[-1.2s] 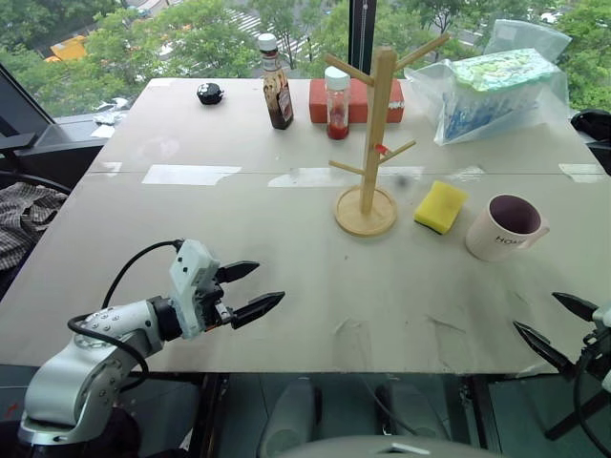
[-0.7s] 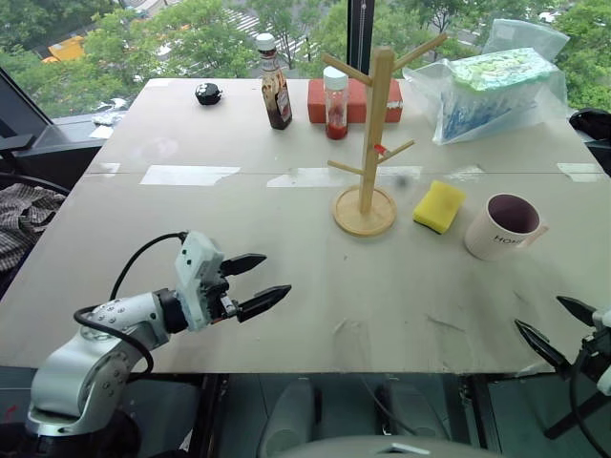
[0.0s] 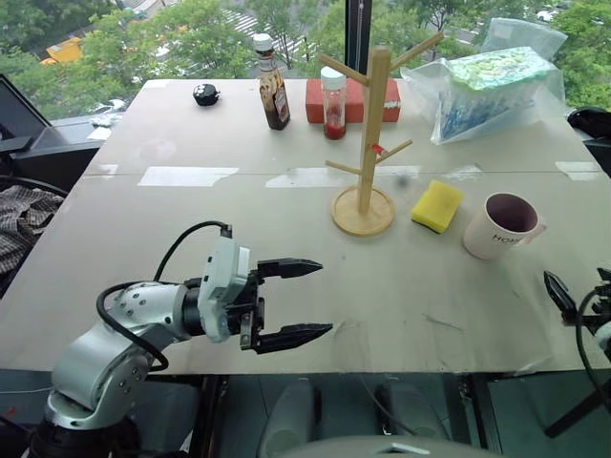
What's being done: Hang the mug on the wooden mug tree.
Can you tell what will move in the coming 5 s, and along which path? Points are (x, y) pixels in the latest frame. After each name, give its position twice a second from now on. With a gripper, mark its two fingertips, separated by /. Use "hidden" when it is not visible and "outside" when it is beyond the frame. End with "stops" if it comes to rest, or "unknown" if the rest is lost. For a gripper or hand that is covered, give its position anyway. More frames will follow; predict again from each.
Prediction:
pink HOME mug: (502, 226) (502, 226) (501, 225) (501, 223) (498, 226) (480, 226) (415, 211) (372, 190) (354, 181) (360, 181) (372, 181)
left gripper: (324, 266)/(333, 325) (325, 258)/(339, 314) (332, 256)/(350, 315) (348, 265)/(369, 335) (321, 239)/(344, 294) (291, 225)/(315, 270) (261, 249)/(281, 297) (249, 250)/(270, 297) (255, 241)/(279, 289) (252, 232)/(278, 277) (239, 230)/(266, 271)
right gripper: (544, 271)/(598, 268) (528, 248)/(574, 247) (516, 237)/(551, 233) (511, 234)/(529, 225) (509, 236)/(524, 225) (493, 229)/(503, 216) (427, 193)/(434, 179) (385, 176)/(393, 164) (369, 168)/(380, 153) (397, 183)/(416, 162) (437, 208)/(459, 181)

